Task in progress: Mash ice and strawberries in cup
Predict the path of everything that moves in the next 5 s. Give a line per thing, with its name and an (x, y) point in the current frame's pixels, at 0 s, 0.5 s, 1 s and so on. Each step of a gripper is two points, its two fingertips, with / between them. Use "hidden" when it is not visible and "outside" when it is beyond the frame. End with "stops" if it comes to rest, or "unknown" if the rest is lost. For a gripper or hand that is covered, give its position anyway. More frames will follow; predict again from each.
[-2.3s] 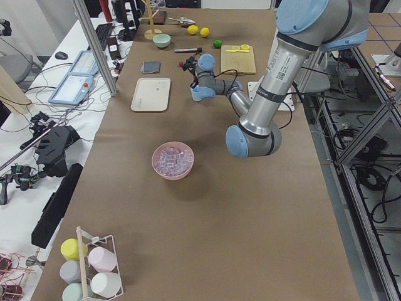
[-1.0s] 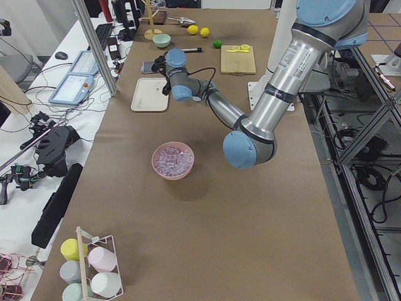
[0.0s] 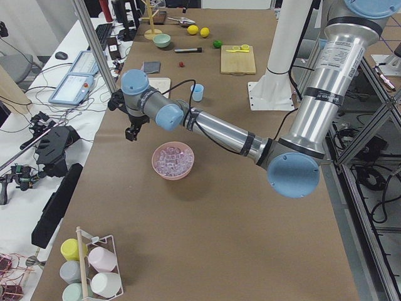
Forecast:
robot's left gripper: (135, 138)/(147, 122) (130, 163)/(142, 145) (133, 188)/(143, 170) (134, 196)/(144, 178) (134, 196)/(144, 178) (132, 198)/(142, 180) (131, 197)/(142, 179) (130, 196)/(142, 178) (130, 194)/(142, 176) (131, 194)/(143, 177) (134, 197)/(146, 180)
robot's right gripper: (181, 11)/(183, 7) (182, 21)/(183, 17) (183, 30)/(183, 24) (181, 39)/(182, 33) (180, 48)/(182, 42) (179, 56)/(182, 50) (179, 61)/(182, 54) (177, 63)/(180, 55) (178, 65)/(180, 57) stops

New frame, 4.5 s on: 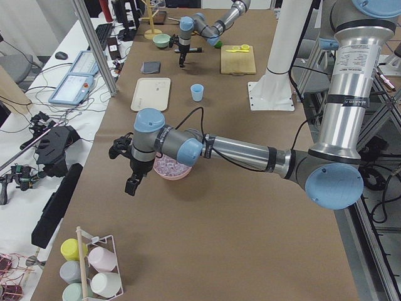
red strawberry: (181, 64) (181, 64) (181, 64) (181, 64) (180, 63) (178, 61) (177, 60) (182, 66) (188, 73) (192, 79) (195, 82)
robot's left gripper: (132, 195)/(143, 178) (134, 197)/(146, 180) (134, 197)/(146, 180) (134, 197)/(145, 180) (132, 194)/(144, 177) (128, 187)/(140, 171) (127, 182)/(140, 166) (129, 186)/(142, 169) (132, 190)/(144, 173) stops
robot's right gripper: (179, 66)/(181, 59) (179, 65)/(181, 59) (179, 65)/(180, 60) (179, 64)/(180, 62) (176, 60)/(177, 58) (172, 56)/(173, 54) (175, 60)/(175, 58) (185, 71)/(184, 69) (190, 76)/(189, 74) (192, 80)/(191, 77) (195, 83)/(193, 81)

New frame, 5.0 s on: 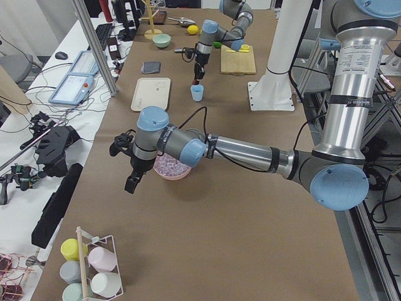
robot's left gripper: (130, 192)/(142, 175) (130, 194)/(141, 176) (129, 194)/(141, 176) (131, 190)/(143, 172) (136, 179)/(147, 161) (136, 174)/(148, 156) (135, 170)/(147, 153) (134, 164)/(148, 147) (133, 161)/(147, 145) stops
robot's right gripper: (195, 83)/(193, 81) (196, 83)/(194, 81) (196, 79)/(192, 74) (187, 63)/(183, 59) (177, 50)/(175, 44) (172, 43)/(171, 37) (173, 43)/(173, 37) (176, 45)/(176, 38) (177, 48)/(177, 41) (179, 53)/(179, 46) (179, 52)/(179, 47)

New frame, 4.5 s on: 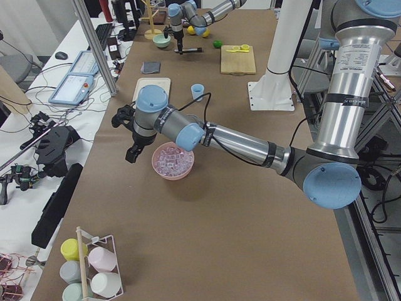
steel muddler with black tip: (188, 50) (188, 50) (188, 50) (188, 50) (184, 46) (179, 41) (175, 33) (173, 29) (175, 35) (181, 44) (187, 52)
robot's left gripper: (133, 161)/(146, 145) (133, 161)/(147, 144) (133, 160)/(147, 144) (133, 160)/(147, 144) (133, 160)/(147, 144) (133, 160)/(147, 144) (141, 170)/(154, 153) (144, 181)/(156, 162) (146, 189)/(156, 170) (144, 191)/(153, 171) (139, 192)/(149, 173)
robot's right gripper: (179, 53)/(179, 46) (179, 52)/(179, 47) (179, 52)/(179, 47) (180, 52)/(180, 48) (179, 52)/(179, 49) (171, 43)/(171, 41) (164, 31)/(164, 29) (163, 23)/(163, 22) (165, 29)/(164, 28) (173, 39)/(172, 39) (181, 48)/(179, 47)

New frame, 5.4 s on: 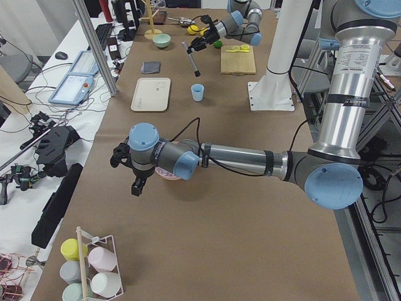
steel muddler with black tip: (191, 59) (191, 61) (191, 64) (190, 69) (190, 73) (192, 76) (193, 76) (193, 74) (193, 72) (192, 73) (191, 74)
robot's right gripper: (184, 51)/(183, 50) (186, 54)/(185, 53) (185, 56)/(184, 54) (184, 62)/(183, 59) (183, 66)/(182, 64) (186, 69)/(185, 66) (187, 71)/(186, 68) (187, 69)/(186, 67) (188, 63)/(187, 61) (186, 62)/(185, 60) (185, 66)/(184, 64)

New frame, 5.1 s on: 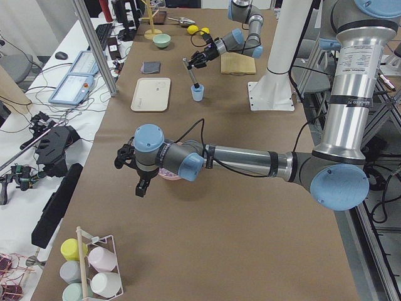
steel muddler with black tip: (190, 74) (192, 77) (193, 80) (193, 79) (187, 71) (181, 61) (176, 52) (178, 47) (183, 45) (187, 43) (192, 47)
robot's left gripper: (143, 193)/(152, 174) (143, 194)/(152, 174) (142, 194)/(151, 174) (142, 193)/(151, 174) (140, 191)/(149, 171) (138, 188)/(148, 169) (135, 179)/(146, 161) (137, 169)/(148, 152) (138, 164)/(150, 147) (139, 160)/(151, 144) (139, 159)/(152, 143)
robot's right gripper: (185, 67)/(184, 65) (185, 70)/(184, 67) (187, 72)/(185, 70) (187, 72)/(185, 70) (181, 65)/(180, 63) (169, 51)/(167, 49) (165, 46)/(164, 45) (165, 42)/(165, 41) (173, 41)/(173, 40) (179, 42)/(179, 41) (184, 46)/(184, 45)

